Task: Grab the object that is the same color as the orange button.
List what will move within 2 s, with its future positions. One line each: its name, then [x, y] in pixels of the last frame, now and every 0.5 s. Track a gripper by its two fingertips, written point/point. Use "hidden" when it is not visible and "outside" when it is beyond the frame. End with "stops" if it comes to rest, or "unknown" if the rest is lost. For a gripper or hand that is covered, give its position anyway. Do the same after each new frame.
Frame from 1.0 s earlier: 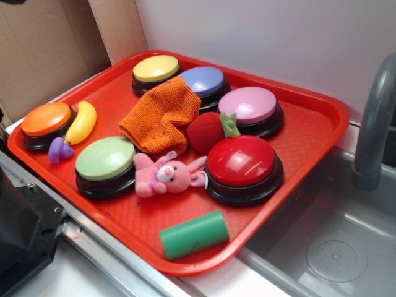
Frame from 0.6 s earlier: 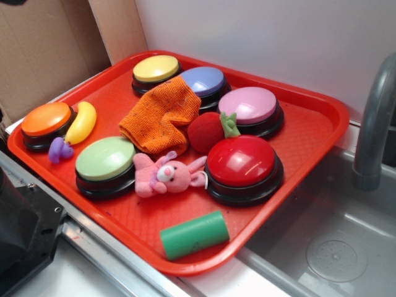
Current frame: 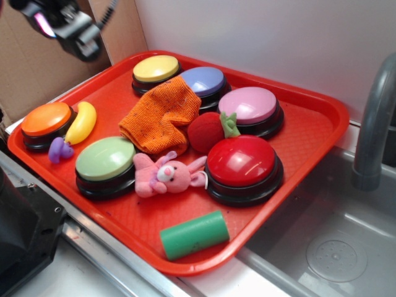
robot's right gripper: [61, 37]/[91, 53] [114, 73]/[143, 90] [144, 103]/[171, 122] [151, 117]/[172, 130] [154, 120]/[164, 126]

